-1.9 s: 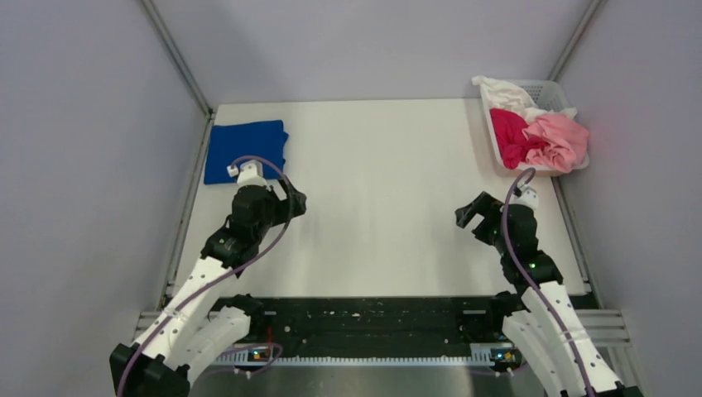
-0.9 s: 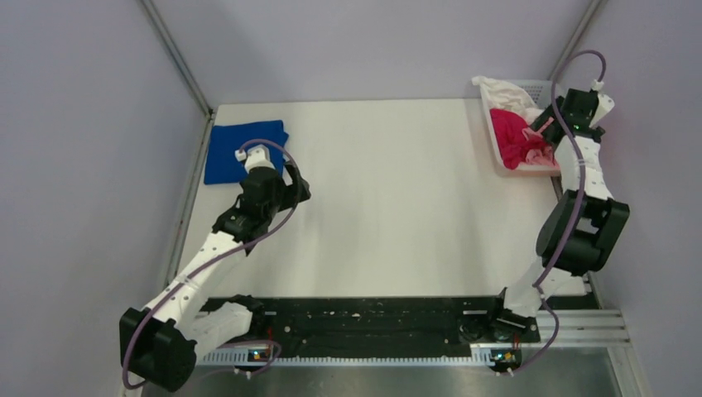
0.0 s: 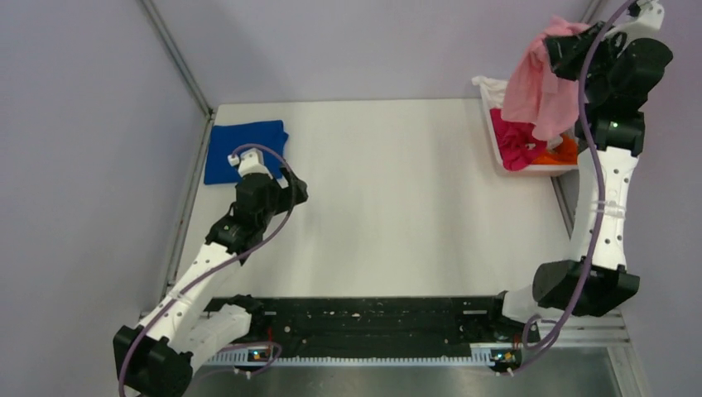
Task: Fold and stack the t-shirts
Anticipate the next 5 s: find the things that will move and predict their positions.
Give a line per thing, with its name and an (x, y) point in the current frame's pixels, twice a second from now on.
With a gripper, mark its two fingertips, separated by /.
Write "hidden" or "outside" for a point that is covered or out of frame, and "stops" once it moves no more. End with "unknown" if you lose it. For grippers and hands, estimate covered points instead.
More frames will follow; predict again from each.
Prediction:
pink t-shirt: (545, 82) (380, 136) (379, 224) (380, 226) (380, 226) (383, 221) (380, 212) (378, 199) (355, 156) (355, 133) (369, 65)
robot's left gripper: (276, 195)/(304, 183) (256, 205)/(283, 190) (255, 225)/(282, 207) (301, 266)/(327, 258) (334, 264)/(337, 264) (342, 240)/(342, 240) (344, 218)/(344, 218) (314, 142)/(314, 142) (227, 63)/(227, 63) (267, 12)/(267, 12) (253, 52)/(253, 52)
robot's right gripper: (547, 39)/(548, 40) (402, 73)/(402, 72) (438, 190)/(467, 198) (409, 250)/(439, 251) (414, 260)/(444, 264) (404, 263)/(430, 264) (401, 264)/(401, 264) (409, 166)/(409, 166) (444, 54)/(445, 54) (428, 22)/(429, 21) (450, 47)/(450, 47)

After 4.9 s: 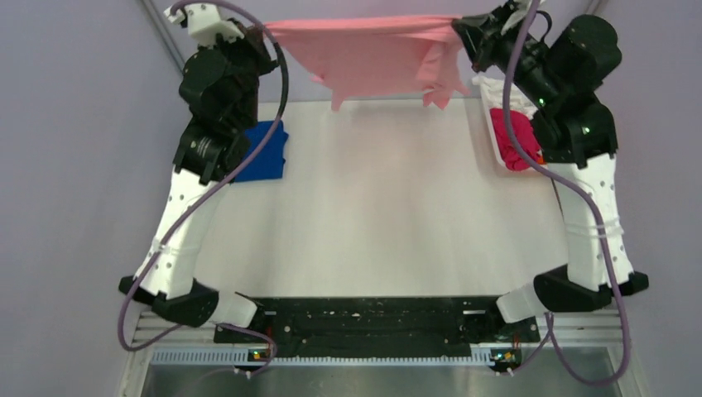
pink t-shirt: (371, 55) (355, 143) (342, 215) (342, 215) (345, 213) (374, 198) (400, 192) (400, 190) (393, 184) stops
robot's left gripper: (255, 27)/(255, 27) (266, 213)/(266, 213) (263, 229)/(292, 213) (288, 208)/(317, 195) (295, 230)/(322, 220) (386, 240)/(412, 240) (387, 200)/(416, 205) (313, 158)/(339, 148) (308, 191)/(332, 180) (311, 247)/(339, 237) (303, 239)/(331, 228)
robot's right gripper: (454, 19)/(455, 18) (392, 236)/(393, 234) (382, 236)/(407, 220) (375, 208)/(403, 203) (376, 207)/(404, 207) (372, 158)/(398, 160) (427, 138)/(454, 144) (406, 237)/(436, 240) (424, 213)/(454, 220) (435, 174)/(465, 178) (420, 231)/(450, 235)

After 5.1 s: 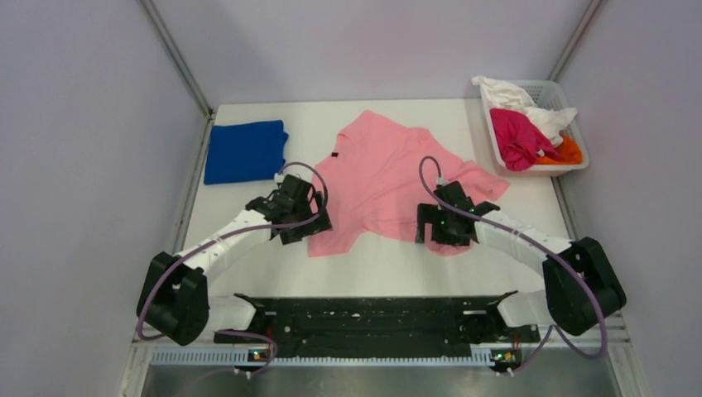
pink t-shirt: (395, 184) (395, 184) (395, 184) (395, 185) (396, 187) (396, 188) (389, 183) (367, 170) (330, 204) (352, 236) (361, 228)
robot's left gripper: (302, 238)/(330, 228) (293, 239)/(321, 227) (300, 250)/(319, 244) (314, 250)/(325, 248) (322, 250)/(322, 250) (320, 250)/(320, 250) (314, 230)/(314, 230) (253, 112)/(253, 112) (107, 83)/(107, 83) (221, 94)/(221, 94) (289, 128)/(289, 128)
robot's right gripper: (417, 240)/(447, 242) (417, 278)/(450, 281) (434, 254)/(467, 263) (435, 252)/(467, 259) (439, 256)/(466, 262) (441, 262)/(460, 266) (453, 254)/(454, 254) (500, 150)/(501, 151) (541, 142)/(542, 141) (498, 147)/(498, 147) (474, 172)/(474, 173)

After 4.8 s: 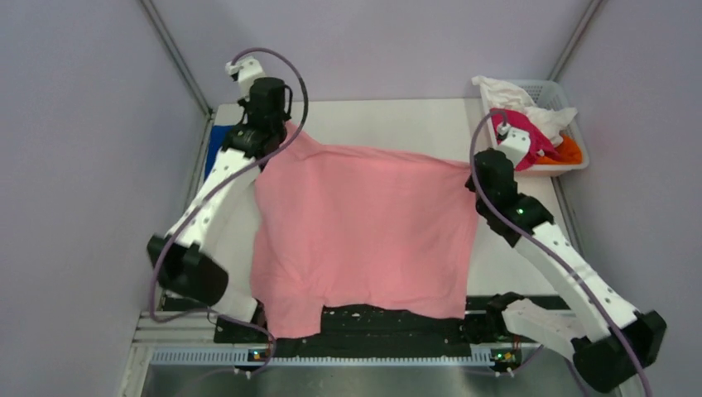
robot's left gripper: (268, 109)/(268, 109) (300, 113)/(303, 112) (302, 128)/(323, 115) (318, 157)/(327, 151) (320, 161)/(326, 157) (323, 154)/(323, 154) (332, 122)/(334, 120) (318, 148)/(338, 135) (321, 142)/(340, 130) (323, 131)/(343, 118) (313, 147)/(334, 133)
robot's right gripper: (481, 168)/(482, 169) (465, 157)/(465, 158) (443, 139)/(470, 149) (423, 177)/(447, 188) (418, 181)/(441, 193) stops

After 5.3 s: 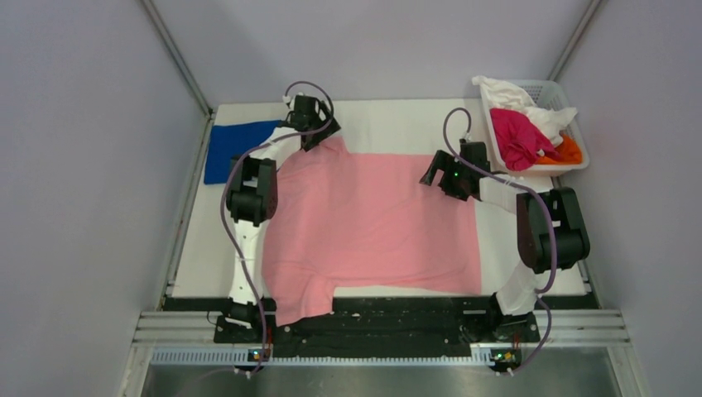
pink t-shirt: (365, 223) (365, 221) (365, 218) (365, 218) (371, 207) (380, 189) stops
robot's left gripper: (317, 143)/(338, 129) (329, 126)/(345, 109) (321, 126)/(340, 110) (295, 178)/(321, 165) (308, 182)/(332, 170) (318, 157)/(341, 144) (308, 191)/(337, 182) (300, 273)/(320, 269) (309, 278)/(317, 278) (314, 276)/(314, 276) (314, 274)/(314, 274)
robot's right gripper: (420, 182)/(445, 192) (421, 181)/(445, 191) (427, 181)/(453, 191) (425, 198)/(453, 207) (428, 185)/(455, 194) (437, 159)/(463, 169) (450, 179)/(478, 192) (465, 210)/(491, 228) (468, 218)/(494, 237) (474, 238)/(491, 252) (477, 237)/(477, 237)

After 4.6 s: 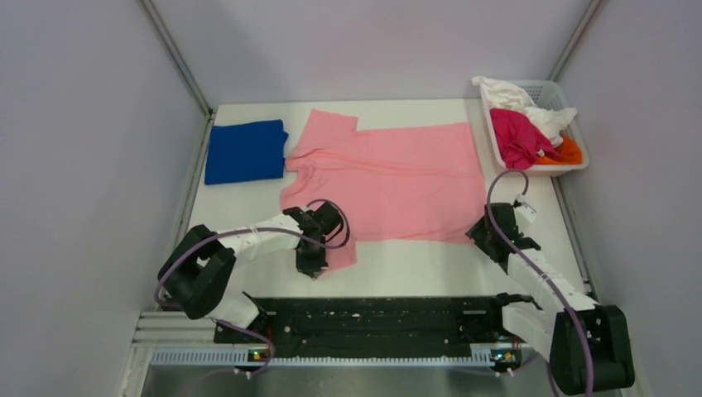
pink t-shirt: (380, 189) (379, 193) (380, 196) (380, 189) (380, 182) (381, 179) (381, 178) (381, 178) (384, 204) (382, 227) (382, 228)
robot's left gripper: (314, 276)/(314, 276) (313, 277)/(313, 277) (311, 296)/(311, 296) (333, 223)/(333, 223) (313, 187)/(313, 187) (306, 173)/(307, 173) (297, 169)/(324, 160) (304, 213)/(330, 203) (306, 244)/(331, 232) (302, 276)/(327, 260) (281, 243)/(310, 226)
robot's right gripper: (474, 233)/(487, 245) (479, 239)/(479, 239) (477, 254)/(478, 254) (475, 227)/(475, 227) (477, 204)/(478, 205) (479, 197)/(481, 199) (465, 178)/(492, 195) (426, 198)/(453, 208) (434, 229)/(461, 241) (444, 243)/(472, 257) (453, 213)/(482, 228)

